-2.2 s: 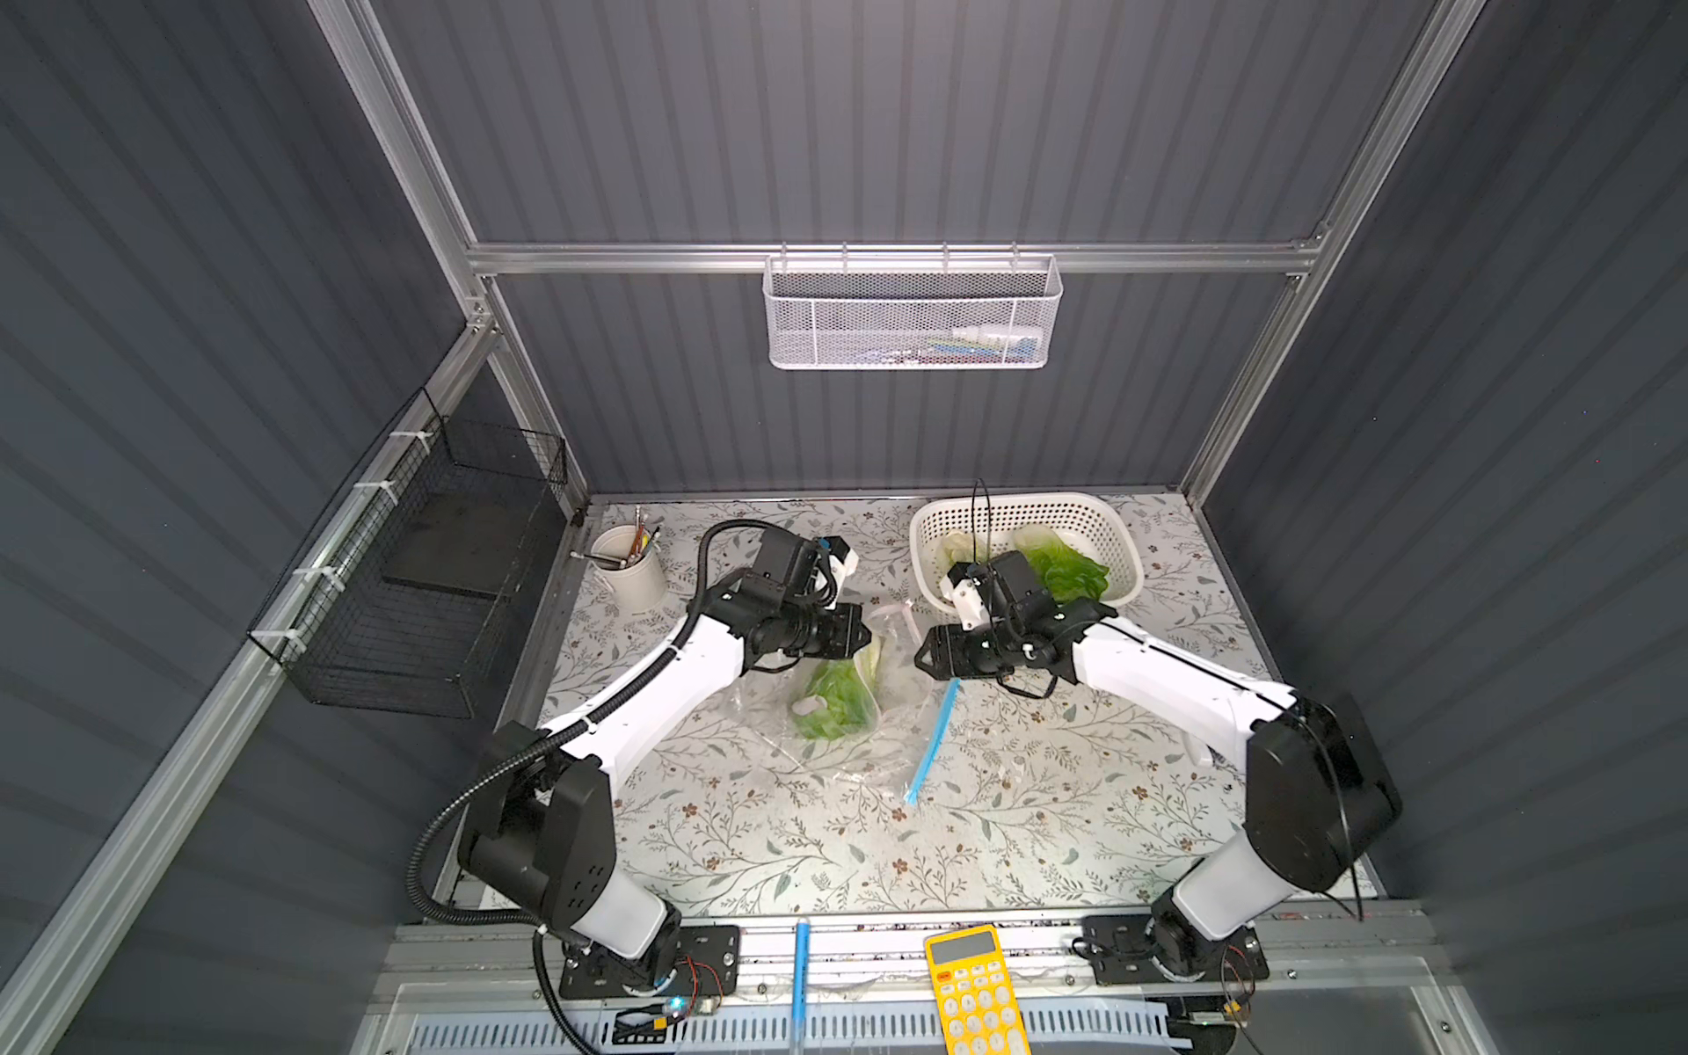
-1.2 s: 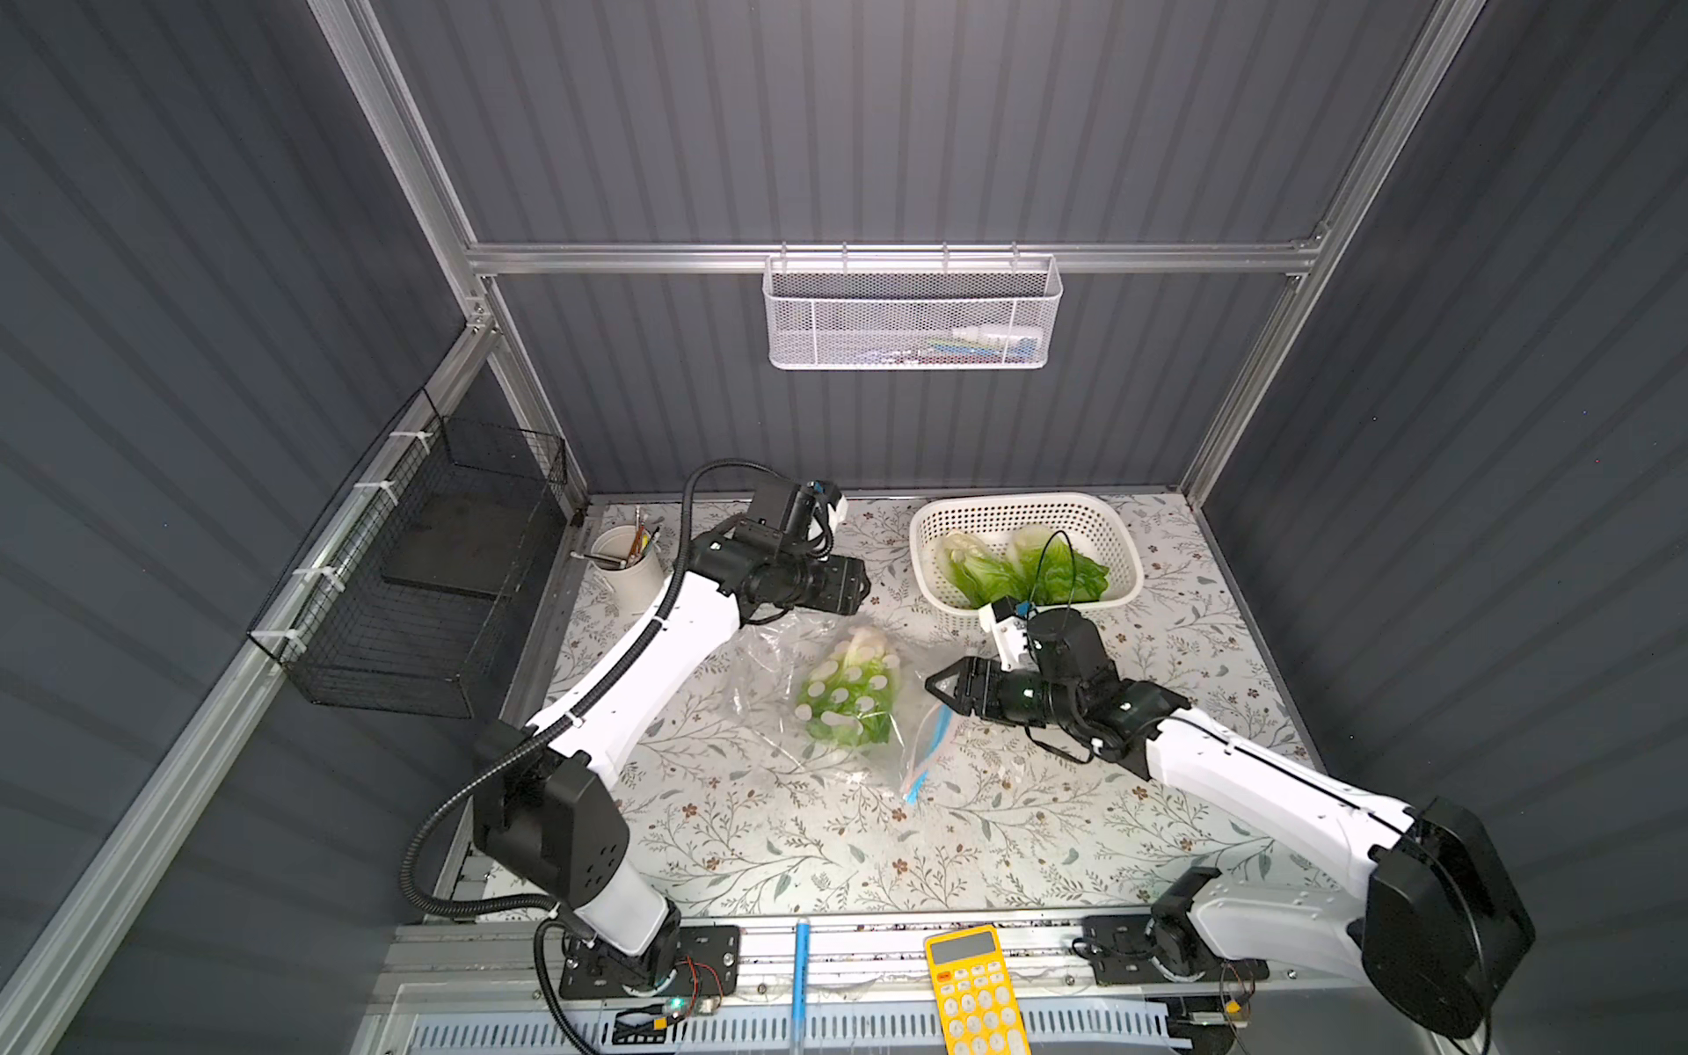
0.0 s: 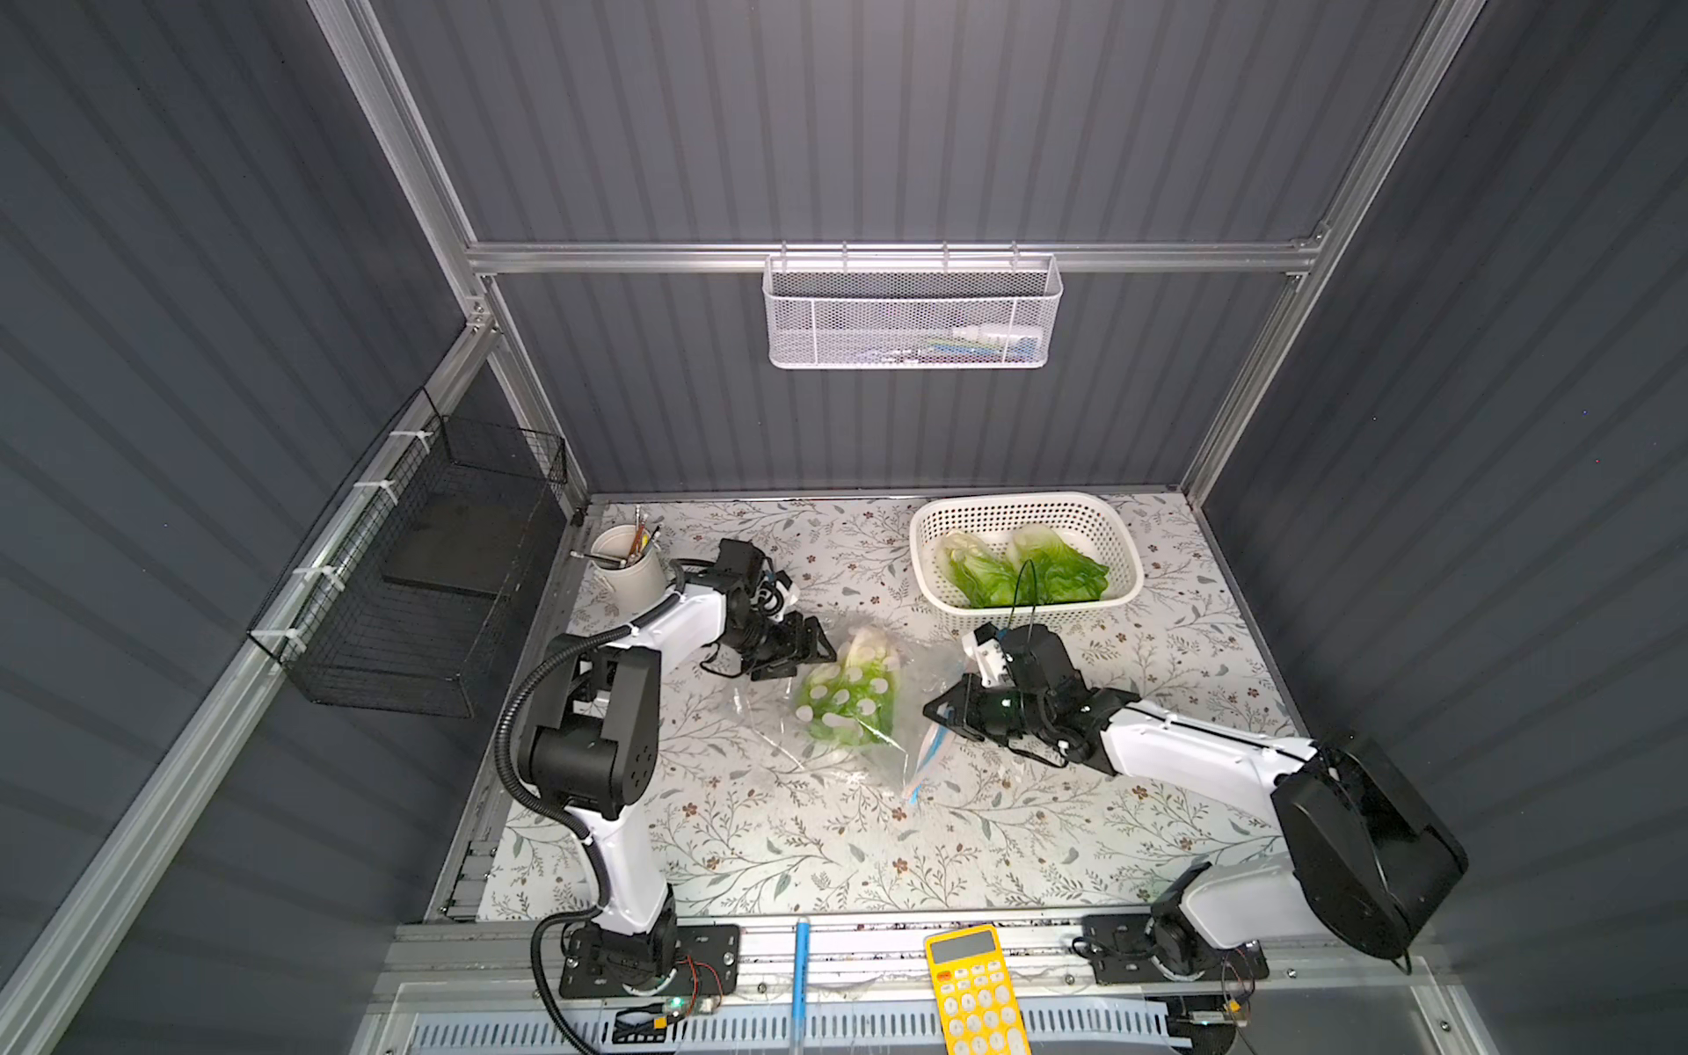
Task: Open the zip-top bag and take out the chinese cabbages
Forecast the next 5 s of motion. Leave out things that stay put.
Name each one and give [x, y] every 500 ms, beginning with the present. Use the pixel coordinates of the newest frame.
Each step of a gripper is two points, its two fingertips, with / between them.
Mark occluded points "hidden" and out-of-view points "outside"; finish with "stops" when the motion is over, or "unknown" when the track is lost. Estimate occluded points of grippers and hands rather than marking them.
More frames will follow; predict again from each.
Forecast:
robot's left gripper: [798, 672]/[835, 658] [823, 675]/[839, 666] [836, 666]/[837, 666] [837, 656]/[846, 650] [838, 652]/[844, 648] [842, 647]/[842, 647] [843, 623]/[844, 623] [826, 640]/[827, 640] [821, 663]/[822, 663] stops
robot's right gripper: [925, 709]/[926, 709] [933, 719]/[934, 719] [936, 719]/[936, 720] [938, 720]/[938, 720] [938, 720]/[938, 720] [938, 716]/[938, 717] [941, 707]/[942, 707] [944, 702]/[944, 702] [937, 703]/[943, 706] [961, 707]/[968, 710] [956, 718]/[958, 720]

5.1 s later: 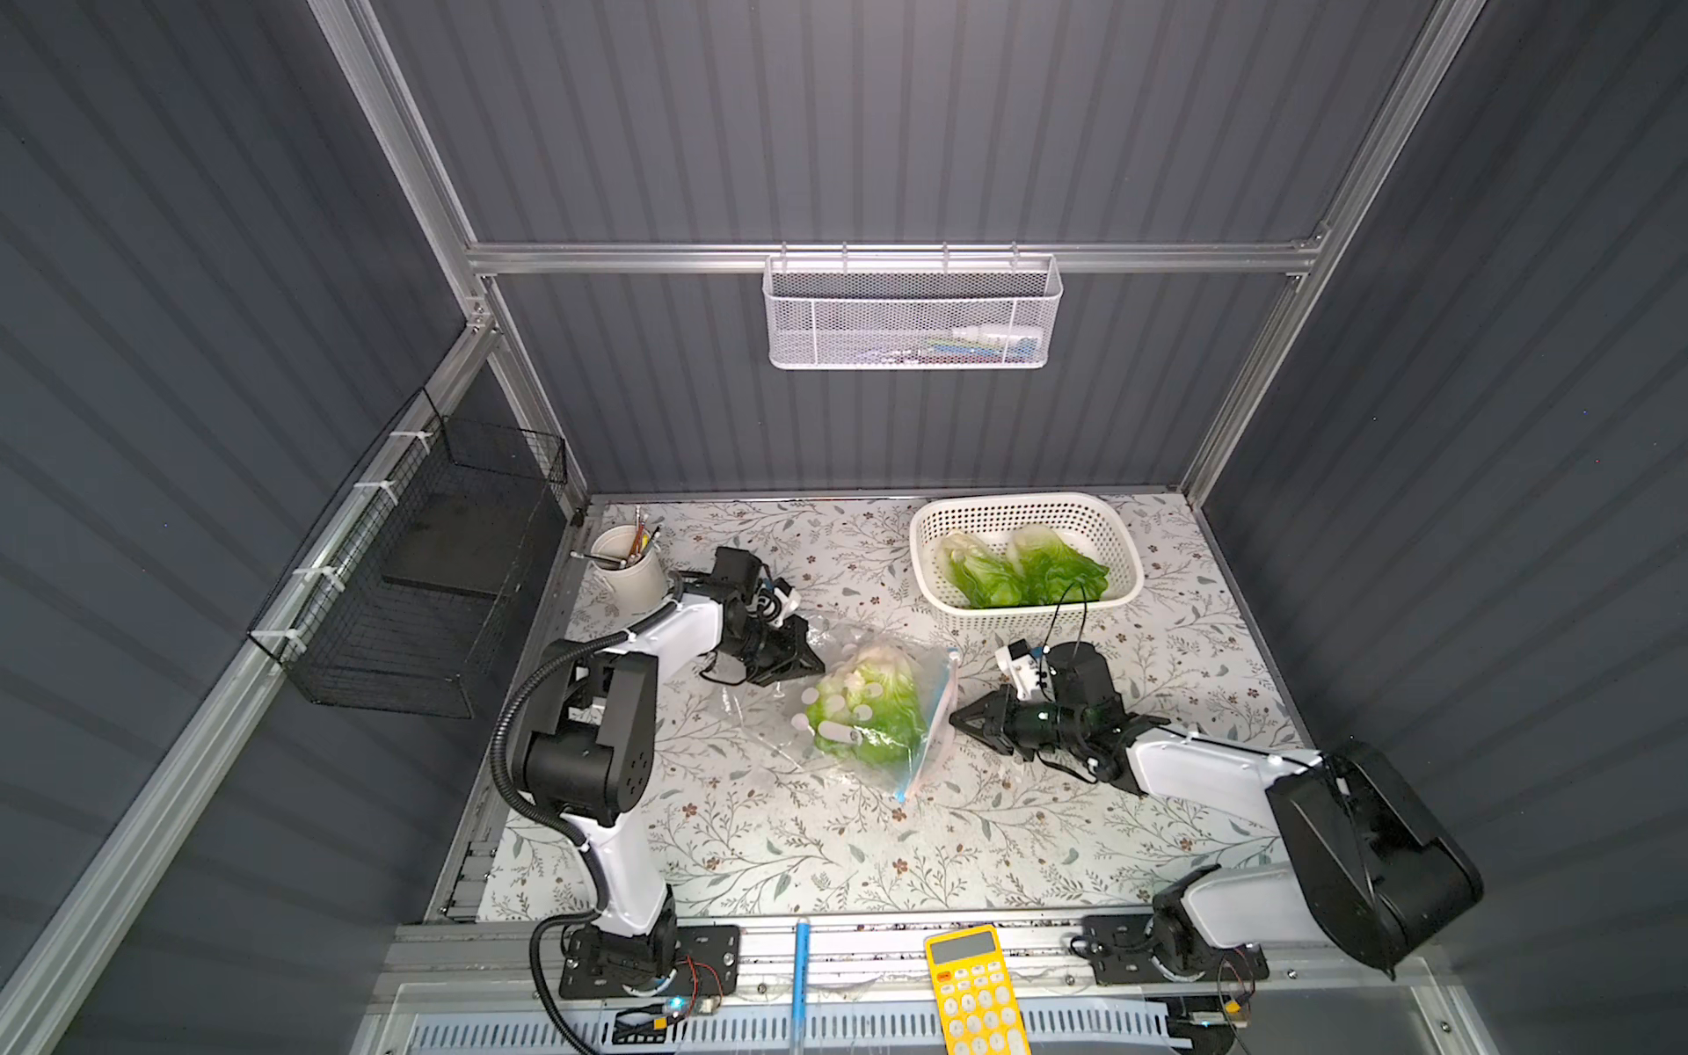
robot's left gripper: [823, 669]/[824, 669] [824, 670]/[824, 669] [825, 670]/[826, 669] [828, 671]/[829, 670] [835, 672]/[836, 671] [848, 677]/[848, 676] [858, 681]/[859, 680] [833, 670]/[833, 669] [806, 665]/[807, 664] [779, 658]/[780, 657] [772, 655]/[773, 654]
robot's right gripper: [951, 716]/[954, 719] [926, 689]/[937, 701] [912, 687]/[923, 699] [890, 685]/[906, 700] [882, 684]/[900, 699] [876, 684]/[895, 700] [877, 693]/[886, 701] [892, 700]/[899, 705] [903, 707]/[908, 711] [915, 704]/[918, 707] [925, 704]/[928, 707]

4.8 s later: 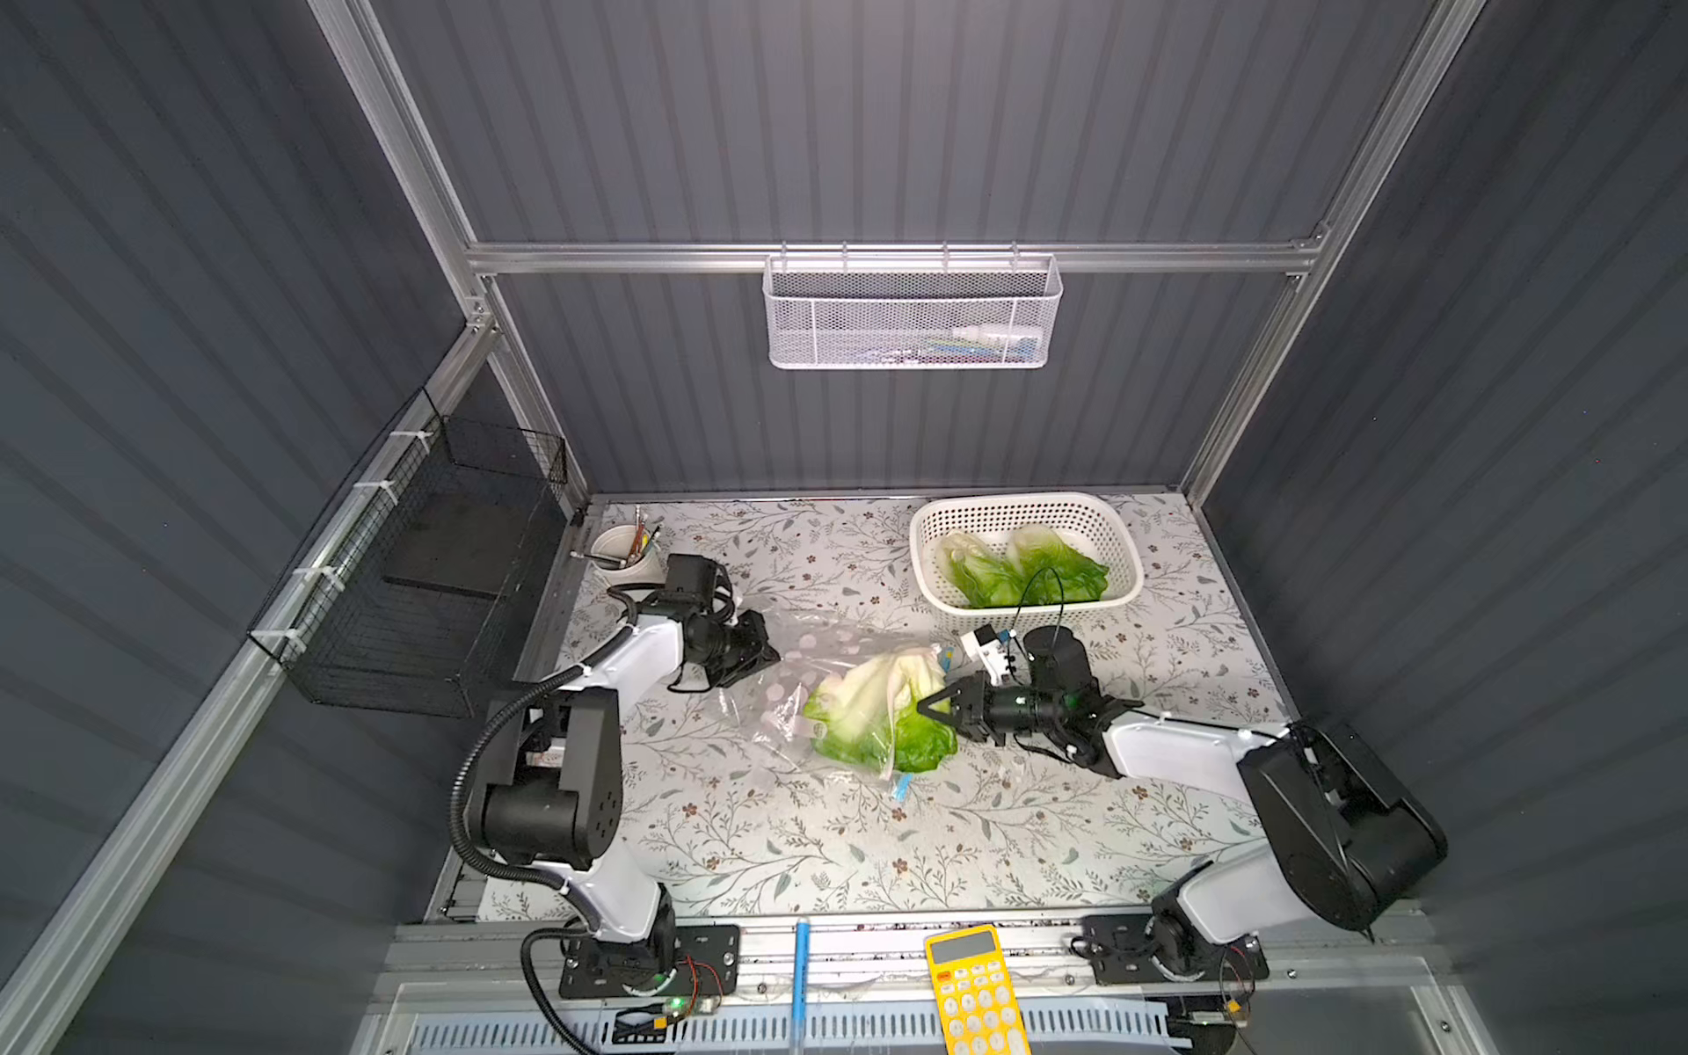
chinese cabbage: [883, 715] [900, 709] [916, 703] [935, 694] [959, 683] [982, 672] [1000, 662] [1016, 644] [1055, 583] [1057, 567] [1053, 555]
robot's left gripper: [775, 658]/[775, 657] [770, 656]/[771, 656] [744, 656]/[745, 656] [744, 656]/[744, 656] [747, 653]/[748, 653] [742, 661]/[763, 643] [733, 657]/[769, 630] [693, 602]/[743, 576] [647, 574]/[713, 558] [648, 576]/[716, 564] [657, 579]/[724, 571]
robot's right gripper: [921, 707]/[925, 710] [932, 708]/[936, 711] [952, 705]/[956, 708] [972, 693]/[977, 695] [1006, 676]/[1011, 678] [1019, 680]/[1024, 682] [1027, 671]/[1033, 673] [1043, 651]/[1048, 654] [1084, 594]/[1091, 597] [1115, 536]/[1121, 539] [1087, 500]/[1092, 504]

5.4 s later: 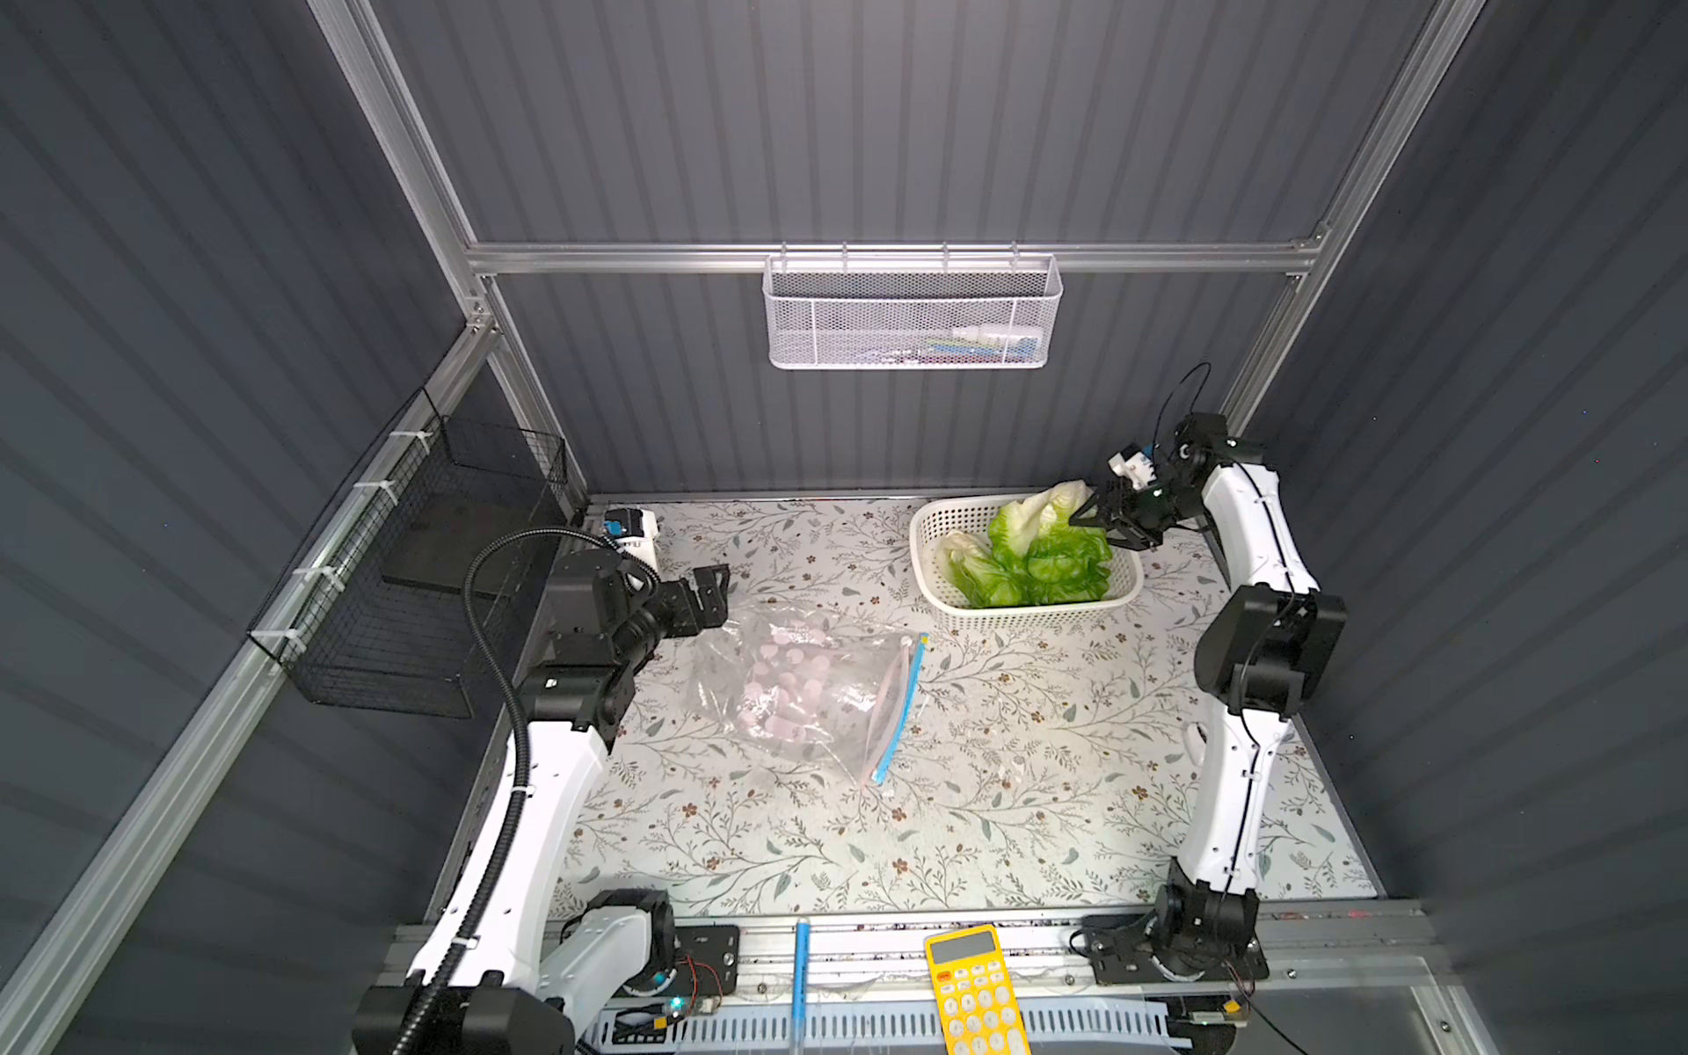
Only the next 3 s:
chinese cabbage: [1050, 546] [1076, 550] [1094, 557] stops
robot's left gripper: [660, 579]/[727, 571] [659, 576]/[726, 569] [630, 605]/[695, 582] [612, 648]/[678, 631] [631, 652]/[696, 640] [642, 639]/[704, 629] [646, 641]/[707, 631]
robot's right gripper: [1071, 519]/[1091, 532] [1087, 531]/[1124, 547] [1096, 587]/[1146, 600] [1099, 632]/[1157, 638] [1099, 632]/[1157, 635] stops

